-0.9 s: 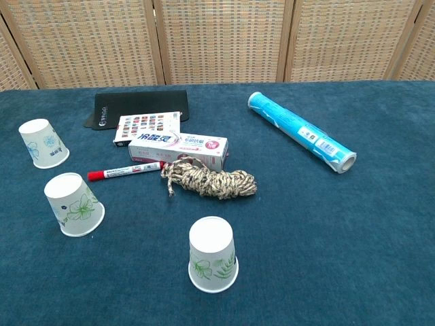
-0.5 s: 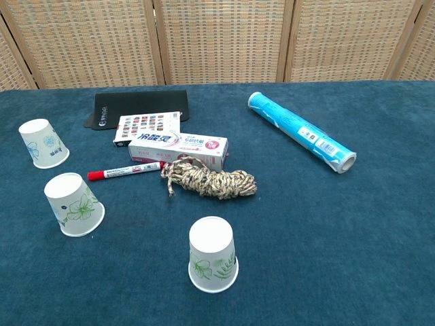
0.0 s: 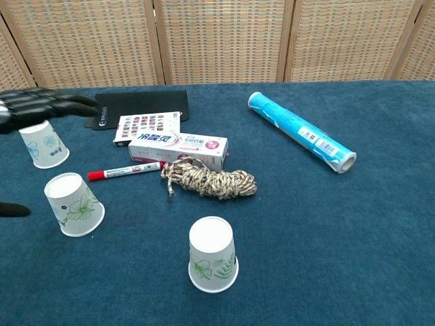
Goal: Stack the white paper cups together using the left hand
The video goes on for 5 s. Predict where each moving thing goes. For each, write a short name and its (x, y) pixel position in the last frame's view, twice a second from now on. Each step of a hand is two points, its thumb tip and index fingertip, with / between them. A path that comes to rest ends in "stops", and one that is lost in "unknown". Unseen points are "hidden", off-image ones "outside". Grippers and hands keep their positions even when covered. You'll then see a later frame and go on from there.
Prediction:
white paper cup with green fern print: (213, 255) (213, 255) (213, 255) (198, 241) (128, 162) (86, 142) (70, 156) (59, 162) (58, 176) (69, 198) (71, 202)
left robot hand: (29, 211)/(99, 113) (135, 235)/(222, 164) (171, 255)/(237, 218) (180, 242)/(217, 218) (109, 163)/(141, 133) (67, 142)/(95, 113) (51, 157)/(79, 129) (40, 163)/(70, 134) (24, 169)/(80, 119) (12, 132)/(66, 65) (20, 134)/(54, 78)

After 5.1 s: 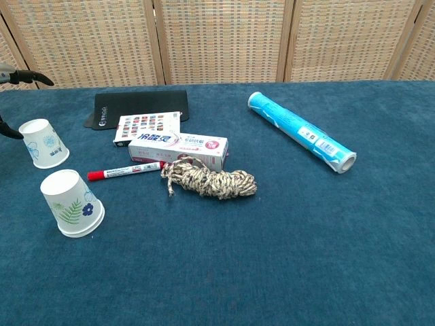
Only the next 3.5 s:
white paper cup with blue flower print: (44, 144) (44, 144) (40, 136) (39, 109) (34, 138) (37, 154) (47, 169) (69, 196)
left robot hand: (22, 137)/(53, 84) (32, 146)/(53, 111) (37, 139)/(46, 118) (37, 113)/(46, 93) (20, 146)/(48, 123) (26, 163)/(52, 139) (28, 174)/(66, 136) (16, 179)/(92, 105)

